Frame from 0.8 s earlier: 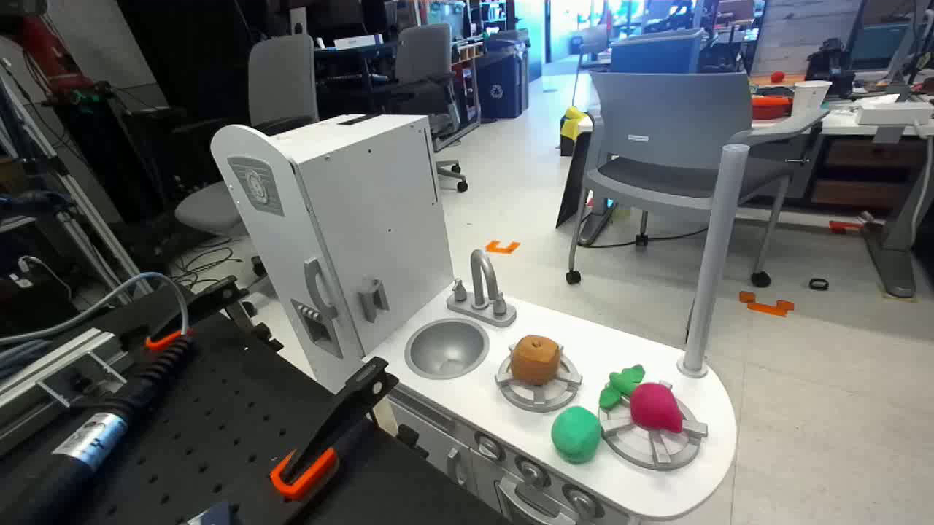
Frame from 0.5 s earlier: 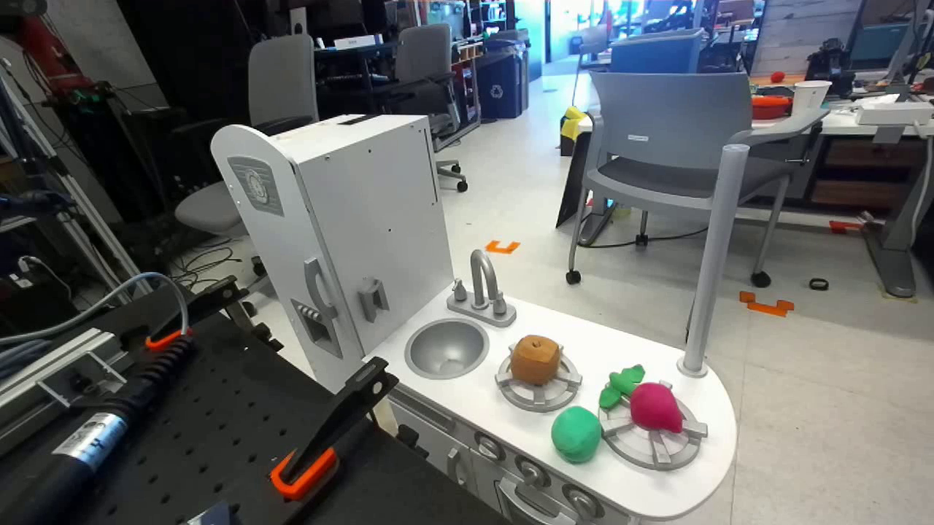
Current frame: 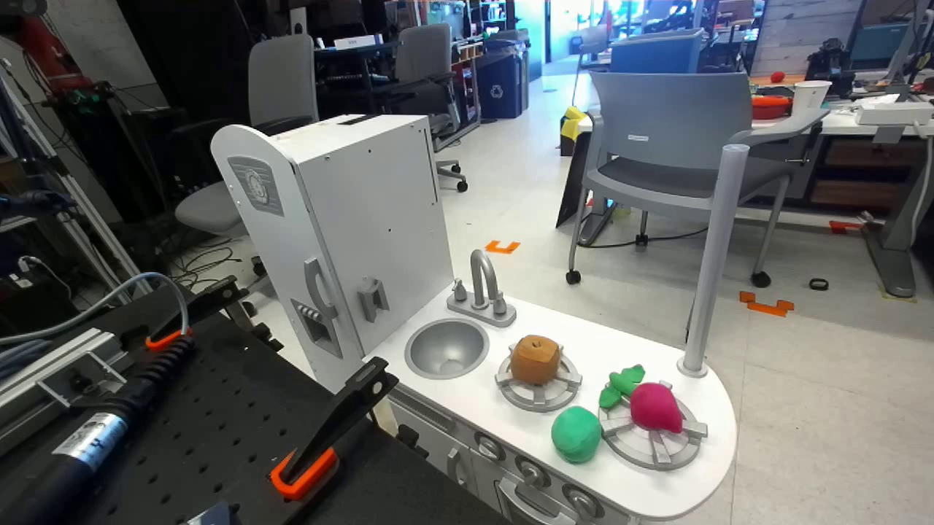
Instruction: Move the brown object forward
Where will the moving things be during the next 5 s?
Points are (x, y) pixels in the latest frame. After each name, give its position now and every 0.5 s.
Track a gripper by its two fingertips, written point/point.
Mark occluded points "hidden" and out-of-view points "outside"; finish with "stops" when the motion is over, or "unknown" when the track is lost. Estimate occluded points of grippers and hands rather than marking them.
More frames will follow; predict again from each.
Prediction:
gripper: outside outside outside outside (482, 74)/(410, 91) (561, 203)/(494, 201) (551, 274)/(497, 259) (564, 317)/(512, 300) (559, 341)/(510, 324) (566, 369)/(516, 354) (551, 365)/(523, 359)

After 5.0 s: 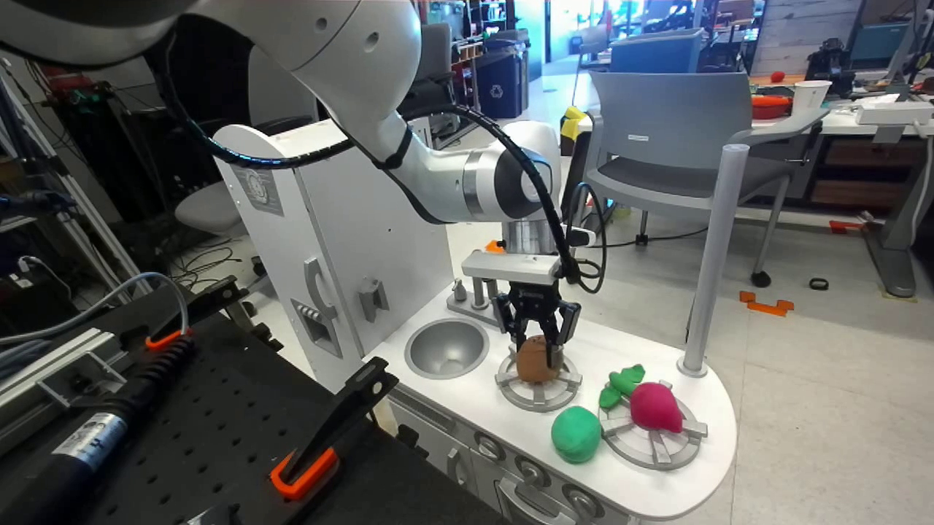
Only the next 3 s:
brown plush toy: (539, 360) (530, 357) (485, 366) (463, 391) (470, 391) stops
gripper: (551, 365)/(523, 359) (533, 362)/(520, 359) (482, 371)/(469, 367) (464, 394)/(450, 390) (480, 394)/(462, 390) (503, 392)/(455, 384) (511, 344)/(456, 333)

